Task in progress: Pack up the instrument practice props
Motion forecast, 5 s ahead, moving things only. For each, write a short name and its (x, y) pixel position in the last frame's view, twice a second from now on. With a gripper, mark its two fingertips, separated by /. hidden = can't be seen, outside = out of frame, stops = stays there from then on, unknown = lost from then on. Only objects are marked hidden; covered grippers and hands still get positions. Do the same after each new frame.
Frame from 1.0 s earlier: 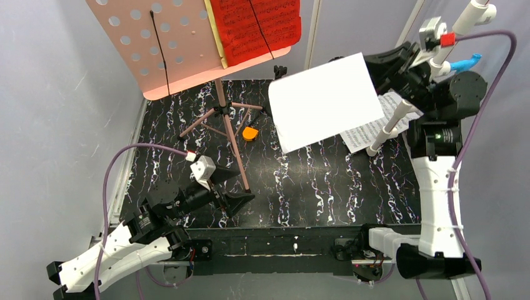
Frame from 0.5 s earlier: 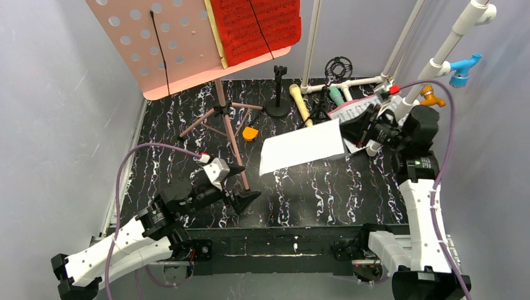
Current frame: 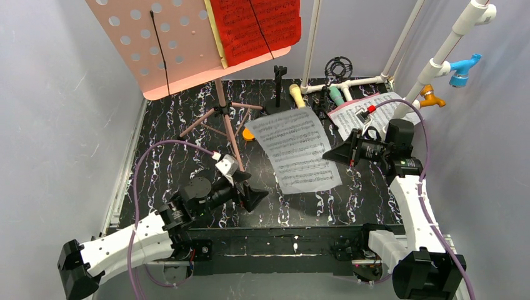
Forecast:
white sheet music page: (296, 150) (316, 159) (319, 163) (324, 151) (317, 153) (310, 150) (303, 137) (305, 142) (307, 147) stops
robot's left gripper: (251, 175)/(268, 191) (260, 181)/(275, 187) (267, 185)/(282, 189) (273, 188)/(286, 196) (283, 173)/(295, 189) (279, 151)/(293, 166) (275, 149)/(286, 163) (279, 152)/(286, 161) (279, 152)/(288, 159) (283, 150)/(288, 154) (286, 150)/(289, 153)
robot's right gripper: (323, 154)/(323, 154) (323, 160)/(323, 160) (327, 161)/(327, 161) (338, 166)/(338, 166) (345, 157)/(345, 157) (336, 152)/(336, 152) (332, 155)/(332, 155) (332, 160)/(332, 160) (331, 165)/(331, 165) stops

